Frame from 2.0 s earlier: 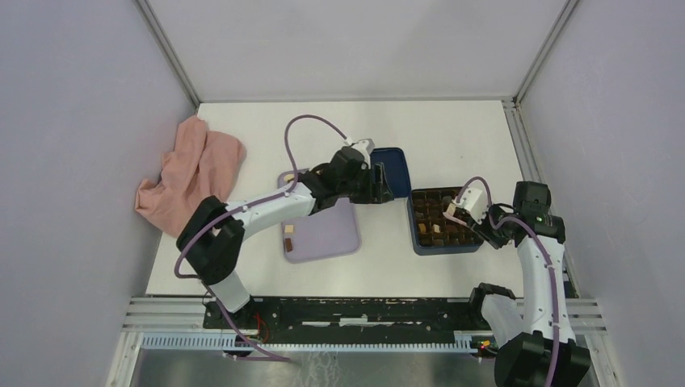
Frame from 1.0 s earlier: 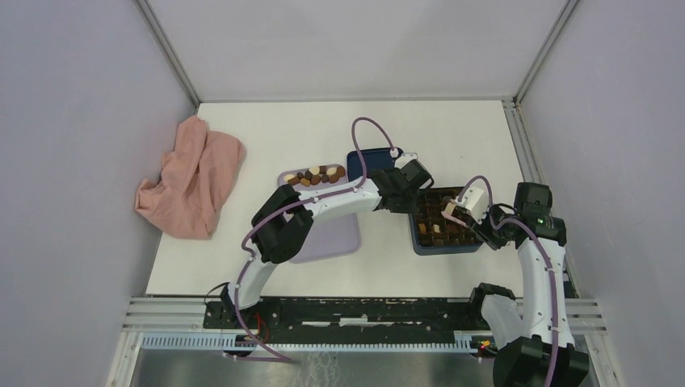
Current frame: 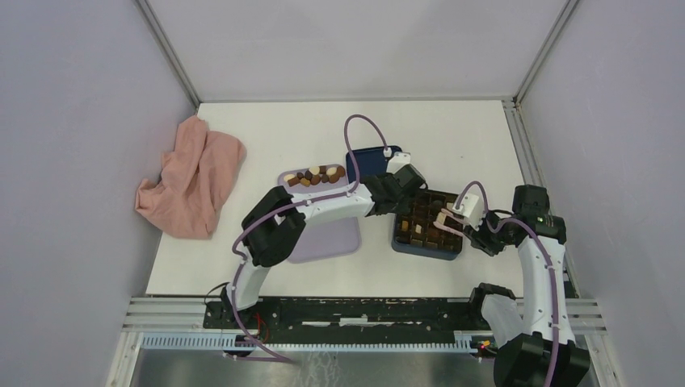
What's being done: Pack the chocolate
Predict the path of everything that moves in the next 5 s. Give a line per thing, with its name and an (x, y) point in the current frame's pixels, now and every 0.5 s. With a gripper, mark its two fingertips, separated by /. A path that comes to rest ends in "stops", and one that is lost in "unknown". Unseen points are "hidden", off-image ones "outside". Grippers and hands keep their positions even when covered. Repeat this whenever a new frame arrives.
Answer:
pink tongs: (457, 226) (452, 230) (449, 229) (445, 234) (438, 236) (429, 237) (425, 236) (424, 235) (424, 235) (421, 229) (400, 218)
robot's left gripper: (398, 204)/(400, 204) (395, 196)/(396, 196) (401, 192)/(402, 193) (412, 197)/(413, 197) (412, 199)/(413, 200) (411, 199)/(412, 199) (410, 191)/(415, 194) (403, 186)/(414, 192) (395, 169)/(407, 175) (363, 151)/(382, 157) (301, 155)/(334, 156)
robot's right gripper: (471, 243)/(475, 234) (466, 245)/(469, 236) (464, 244)/(467, 235) (461, 247)/(463, 237) (450, 252)/(450, 242) (439, 248)/(439, 239) (438, 247)/(438, 238) (437, 246)/(437, 237) (437, 247)/(437, 236) (437, 239)/(438, 228) (415, 218)/(415, 207)

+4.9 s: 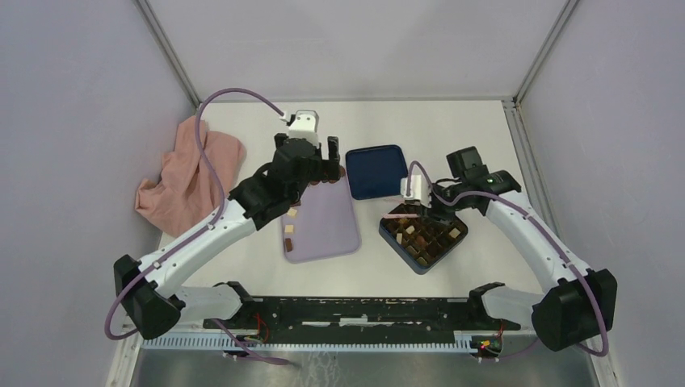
pink tongs: (409, 216) (344, 230) (327, 236) (311, 241) (311, 241) (312, 241) (310, 240) (306, 236) stops
robot's left gripper: (305, 154)/(338, 156) (269, 169)/(304, 164) (248, 173)/(284, 164) (243, 169)/(280, 160) (242, 168)/(278, 158) (242, 167)/(278, 157) stops
robot's right gripper: (421, 219)/(421, 208) (359, 231)/(356, 220) (337, 242)/(334, 232) (328, 245)/(326, 236) (328, 241)/(325, 231) (332, 241)/(329, 230) (332, 241)/(330, 231) (327, 237)/(325, 226) (331, 233)/(329, 223) (325, 232)/(324, 222) (324, 237)/(322, 227)

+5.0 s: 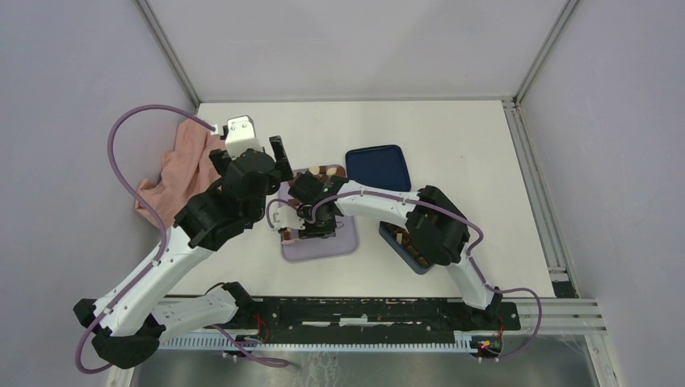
pink tongs: (305, 233) (309, 237) (311, 232) (311, 229) (311, 227) (313, 222) (338, 206) (411, 215) (434, 238) (438, 245) (431, 245)
white chocolate piece: hidden hidden (289, 229) (289, 229) (290, 228) (293, 225) (316, 205) (389, 210) (411, 236) (413, 245) (410, 247)
robot's left gripper: (244, 163)/(281, 154) (244, 162)/(280, 153) (243, 163)/(280, 153) (242, 163)/(279, 153) (242, 163)/(278, 153) (242, 163)/(278, 153) (248, 155)/(284, 145) (282, 150)/(317, 145) (302, 155)/(335, 152) stops
robot's right gripper: (324, 237)/(322, 227) (329, 239)/(327, 229) (333, 234)/(331, 224) (333, 230)/(331, 220) (331, 232)/(330, 225) (334, 227)/(333, 220) (358, 212)/(357, 204) (435, 220)/(436, 212) (463, 247)/(462, 239) (459, 250)/(458, 242) (457, 245)/(455, 234)

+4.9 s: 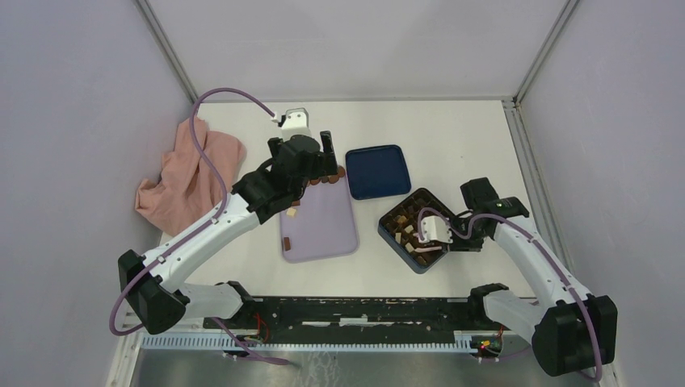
pink tongs: (438, 246) (385, 242) (333, 238) (311, 242) (309, 242) (307, 241) (305, 241) (304, 240) (324, 224) (387, 223) (429, 243)
brown chocolate piece: (287, 244) (287, 244) (287, 244) (287, 244) (287, 245) (286, 246) (285, 245) (284, 243) (303, 225) (366, 221) (407, 241)
robot's left gripper: (299, 158)/(331, 154) (290, 152)/(324, 146) (253, 150)/(289, 140) (238, 154)/(273, 142) (236, 154)/(272, 142) (236, 155)/(272, 143) (236, 155)/(272, 143) (237, 155)/(273, 143) (242, 152)/(277, 140) (268, 149)/(303, 142) (303, 159)/(336, 158)
robot's right gripper: (457, 248)/(455, 237) (427, 224)/(425, 214) (353, 230)/(349, 221) (337, 235)/(333, 226) (332, 236)/(329, 226) (329, 236)/(326, 226) (328, 238)/(325, 228) (325, 236)/(323, 228) (340, 224)/(338, 215) (410, 218)/(408, 209) (455, 253)/(454, 244)

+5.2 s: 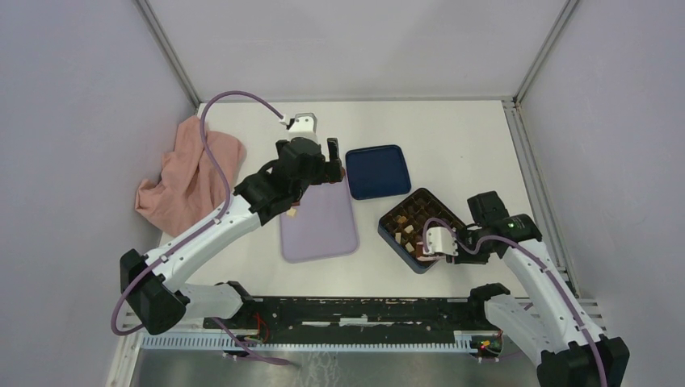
pink tongs: (442, 253) (444, 255) (445, 255) (454, 228) (473, 189) (473, 184) stops
robot's left gripper: (307, 163)/(339, 161) (305, 165)/(337, 163) (305, 166)/(337, 164) (310, 162)/(341, 160) (328, 164)/(358, 164) (334, 171)/(363, 172) (335, 173)/(363, 174) (329, 166)/(358, 167) (324, 165)/(353, 165) stops
robot's right gripper: (462, 258)/(461, 249) (465, 260)/(464, 250) (466, 263)/(463, 251) (464, 218)/(467, 211) (469, 196)/(475, 195) (465, 206)/(472, 208) (465, 187)/(484, 187) (438, 184)/(447, 165) (433, 200)/(440, 190) (435, 205)/(436, 203) (434, 189)/(434, 189)

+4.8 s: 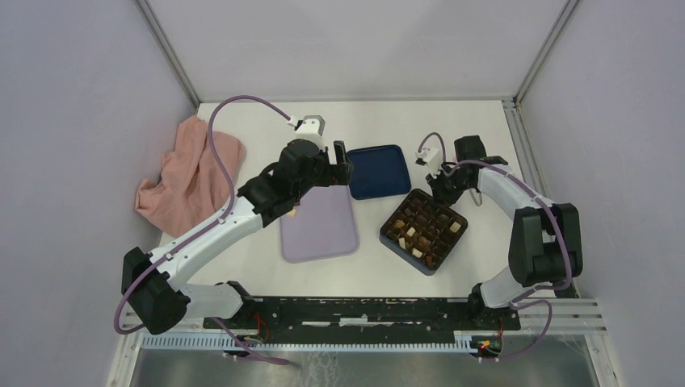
blue chocolate box: (424, 231) (423, 206) (424, 217) (421, 232) (420, 238) stops
dark blue lid: (378, 172) (378, 172) (378, 172) (378, 172) (378, 172) (378, 172) (378, 172) (382, 157) (385, 137) (383, 121) (379, 124)
white chocolate piece: (416, 252) (417, 231) (422, 243) (424, 257) (425, 263) stops
brown chocolate piece: (430, 260) (432, 237) (438, 246) (439, 259) (440, 264) stops
robot's left gripper: (322, 164)/(351, 165) (320, 163)/(350, 164) (320, 163)/(350, 163) (325, 166)/(354, 166) (328, 171)/(356, 169) (328, 166)/(356, 163) (327, 166)/(355, 163) (328, 166)/(356, 163) (327, 157)/(347, 149) (338, 152)/(353, 144) (348, 135)/(355, 129)
robot's right gripper: (434, 201)/(434, 201) (430, 171)/(430, 171) (424, 182)/(424, 182) (416, 208)/(417, 203) (402, 160)/(408, 154) (401, 166)/(407, 164) (404, 166)/(406, 165) (408, 161)/(408, 161) (414, 113)/(414, 113) (415, 104)/(415, 104) (410, 111)/(410, 111)

